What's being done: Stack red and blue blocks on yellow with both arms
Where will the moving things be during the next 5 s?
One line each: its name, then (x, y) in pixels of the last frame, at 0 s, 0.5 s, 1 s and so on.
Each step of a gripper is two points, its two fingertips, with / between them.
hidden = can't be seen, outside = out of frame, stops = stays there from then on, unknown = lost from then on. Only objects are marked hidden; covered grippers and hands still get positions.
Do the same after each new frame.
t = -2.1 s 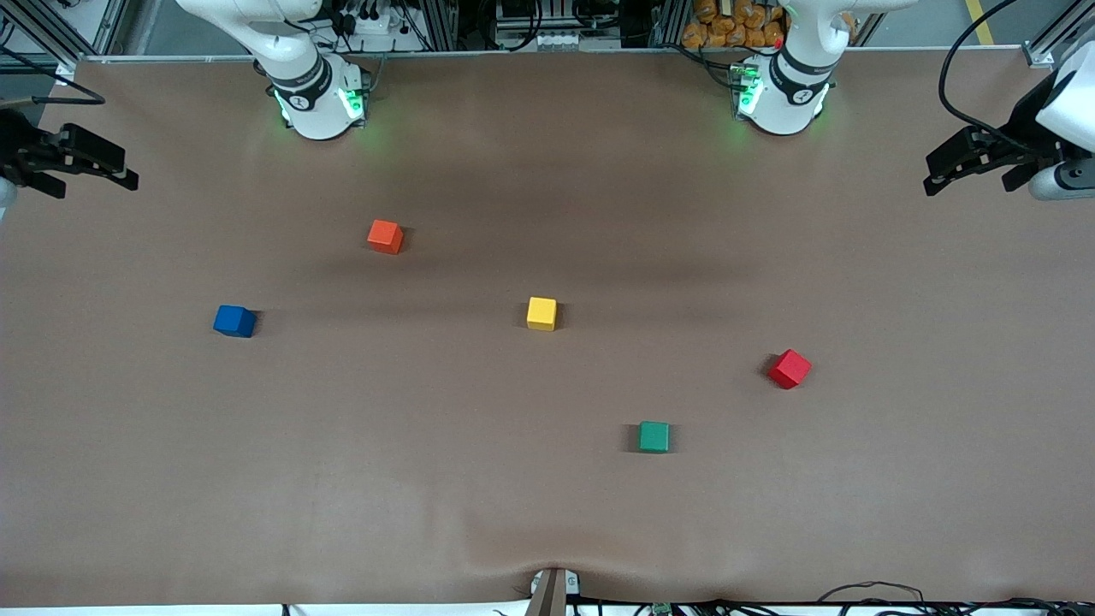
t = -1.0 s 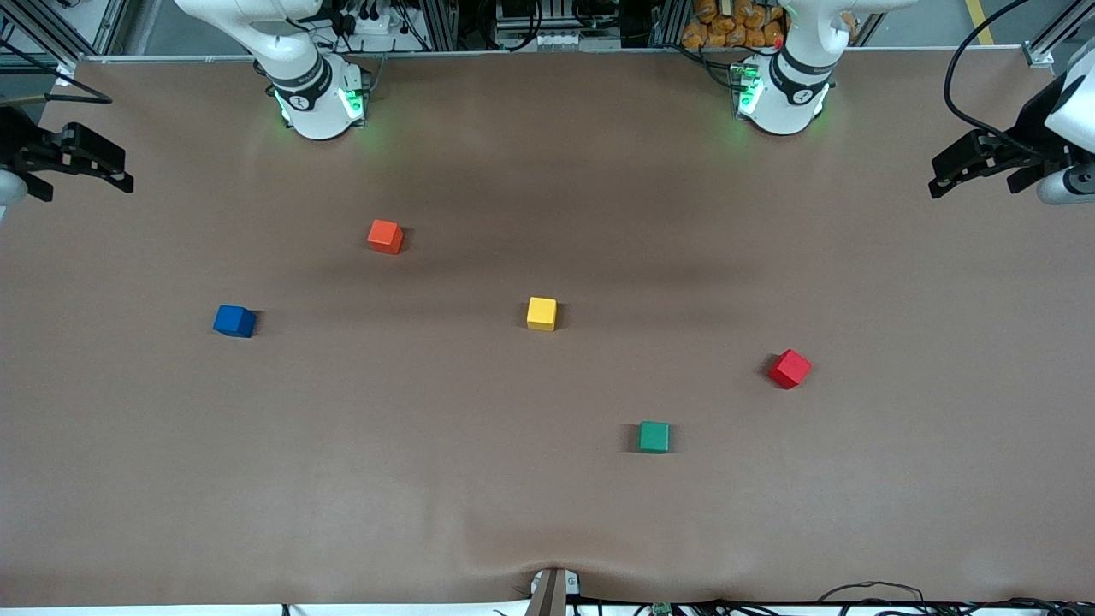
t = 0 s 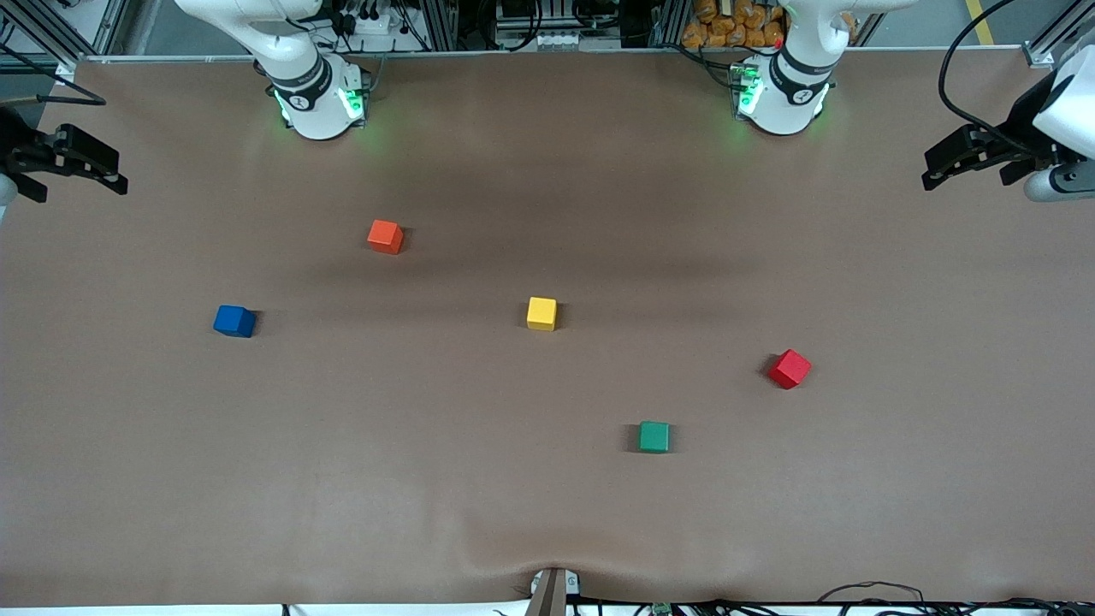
robot's left gripper: (930, 187)/(1003, 180) (926, 191)/(997, 181) (916, 193)/(987, 185) (898, 203)/(966, 190) (895, 211)/(961, 197) (892, 218)/(956, 201) (883, 235)/(946, 216) (860, 260)/(920, 242) (814, 282)/(871, 263) (773, 293)/(827, 271) (748, 293)/(800, 268)

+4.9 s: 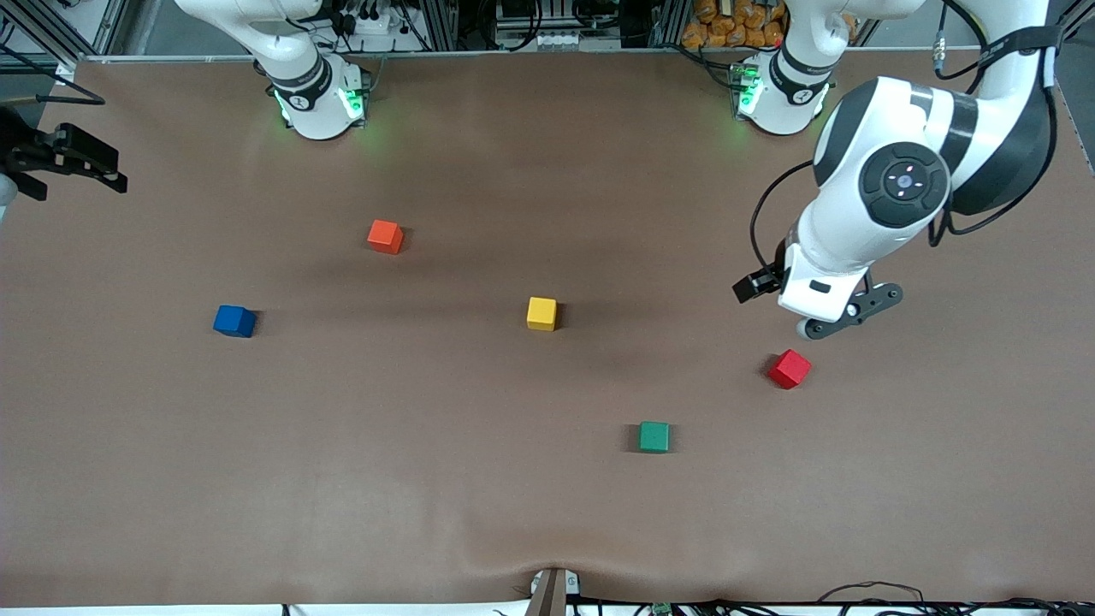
robot's left gripper: (752, 294)/(805, 269) (732, 291)/(782, 263) (718, 292)/(764, 263) (721, 328)/(765, 298) (753, 364)/(792, 332) (775, 379)/(805, 343) (786, 387)/(808, 349) (782, 387)/(802, 349) (786, 382)/(796, 360) (783, 384)/(794, 362) (773, 388)/(782, 365)

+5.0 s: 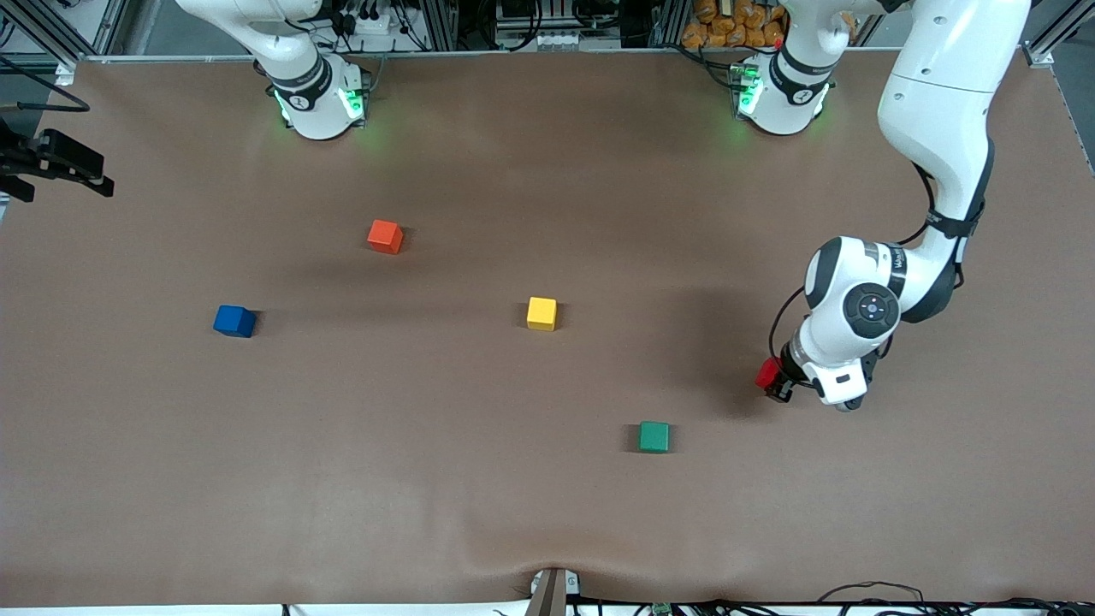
red block: (773, 375) (757, 377) (752, 378) (747, 379) (739, 379) (707, 373) (655, 354) (610, 336) (566, 318) (540, 309) (539, 308)
robot's left gripper: (774, 388)/(783, 365) (759, 388)/(768, 365) (753, 390)/(761, 366) (750, 392)/(759, 367) (745, 393)/(753, 367) (713, 386)/(720, 359) (662, 367)/(667, 339) (612, 337)/(614, 309) (561, 325)/(562, 298) (543, 313)/(544, 287) (544, 316)/(545, 291)
robot's right gripper: (35, 195)/(109, 190) (41, 202)/(113, 196) (46, 223)/(117, 217) (55, 234)/(123, 230) (56, 242)/(122, 240) stops

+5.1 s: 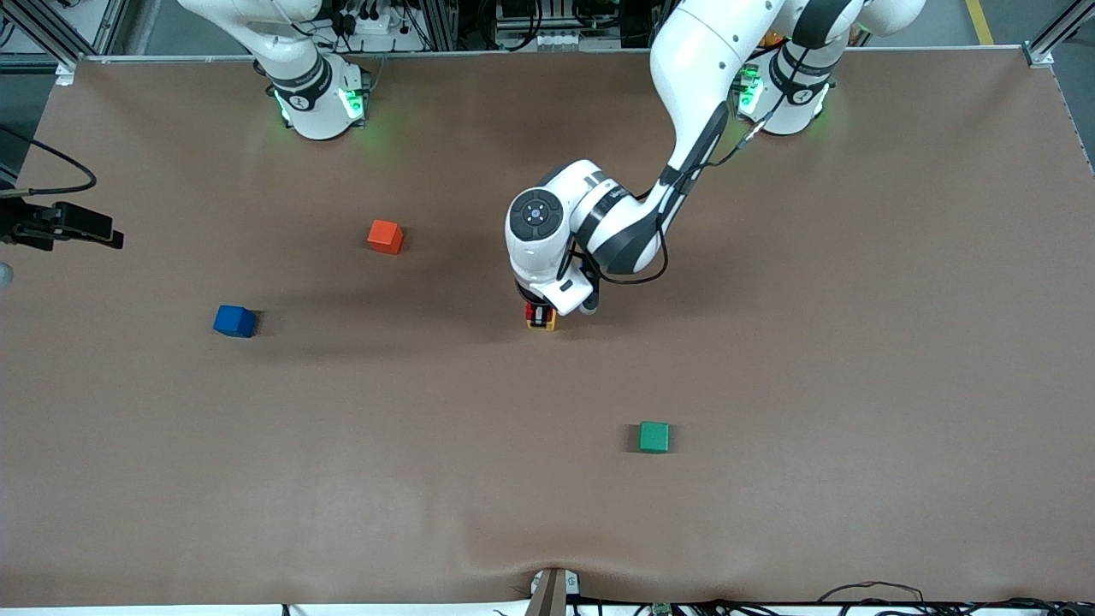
robot's left gripper: (543, 315)/(544, 290) (545, 316)/(546, 291) (546, 317)/(547, 292) (545, 324)/(546, 285) (542, 322)/(548, 276) (582, 292)/(606, 244) (717, 268)/(762, 225) (861, 225)/(920, 193) (939, 189)/(1012, 176) (958, 174)/(1028, 163) (962, 182)/(1031, 171)
robot's right gripper: (53, 243)/(118, 241) (53, 243)/(118, 241) (54, 243)/(119, 241) (55, 245)/(120, 243) (65, 253)/(127, 252) (87, 274)/(145, 273) (129, 301)/(181, 301) (163, 306)/(210, 308) (181, 309)/(225, 311) (193, 310)/(235, 313) (199, 312)/(241, 315)

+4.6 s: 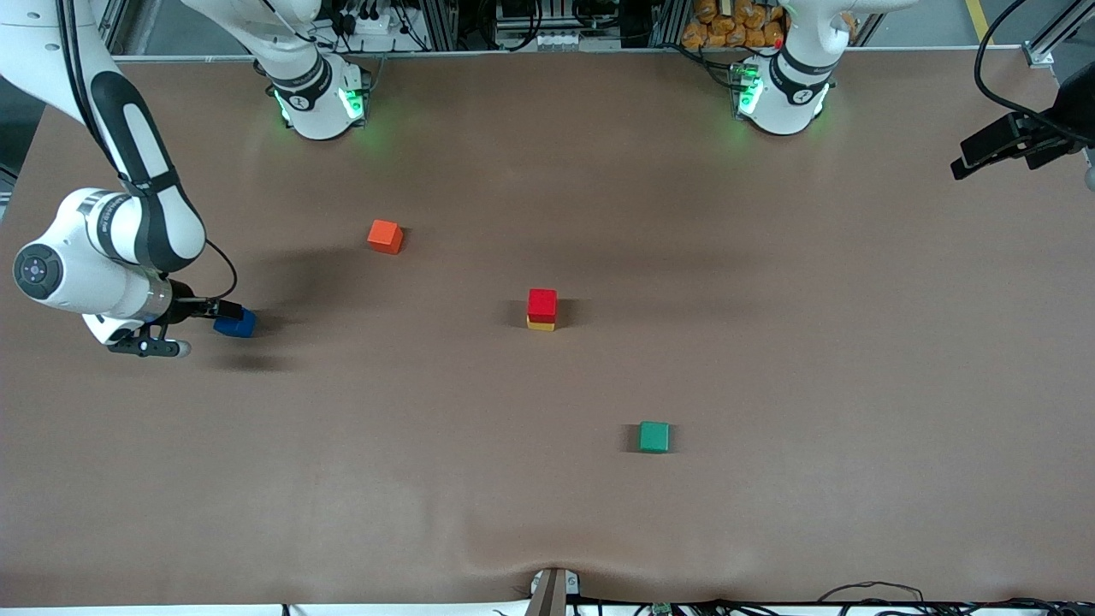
blue block: (234, 322) (234, 322) (234, 322) (233, 320) (231, 316) (228, 312) (204, 301) (220, 283) (301, 289) (398, 303) (473, 311)
robot's right gripper: (194, 311)/(236, 314) (200, 312)/(242, 315) (213, 314)/(241, 316) (216, 313)/(241, 313) (213, 306)/(238, 305) (207, 307)/(234, 304) (177, 296)/(207, 291) (194, 277)/(227, 271) (280, 272)/(314, 269) (390, 298)/(424, 298) (455, 301)/(487, 302)

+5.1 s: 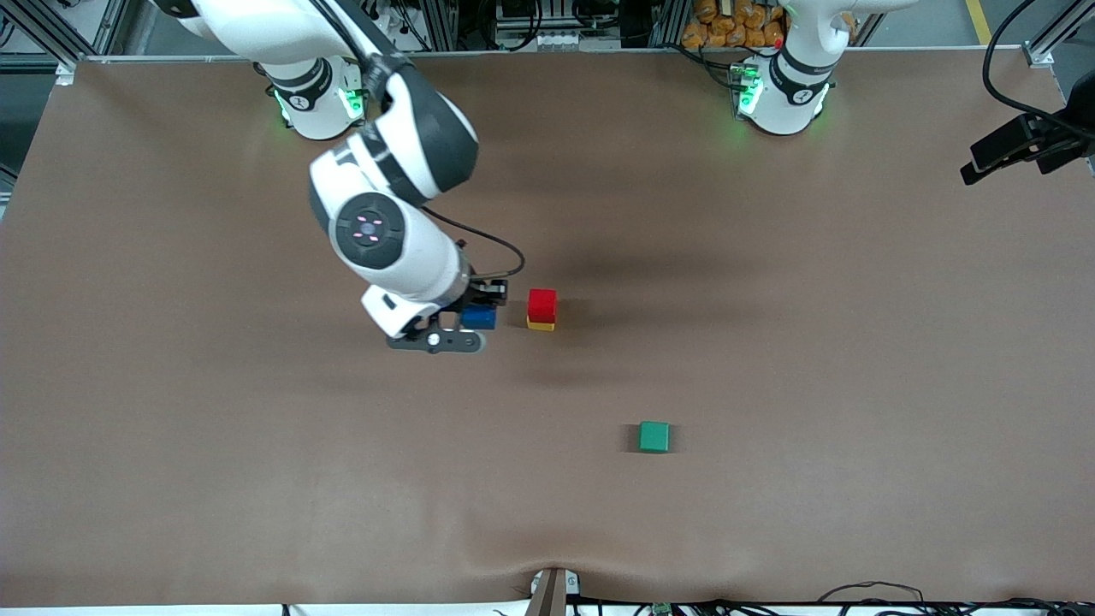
blue block: (479, 311) (510, 308) (533, 304) (541, 300) stops
robot's left gripper: (970, 180)/(1041, 168) (970, 180)/(1041, 168) (970, 180)/(1041, 168) (969, 179)/(1040, 167) (968, 179)/(1039, 167) (969, 179)/(1039, 167) (969, 178)/(1040, 167) (971, 178)/(1042, 166) (975, 177)/(1046, 165) (965, 177)/(1037, 166) (946, 179)/(1022, 168)
robot's right gripper: (460, 301)/(492, 302) (503, 301)/(533, 303) (519, 295)/(548, 297) (527, 289)/(556, 290) (530, 288)/(558, 288) (531, 290)/(560, 290) (529, 291)/(557, 292) (526, 290)/(557, 291) (505, 285)/(554, 288) (448, 294)/(501, 304) (338, 288)/(394, 300)

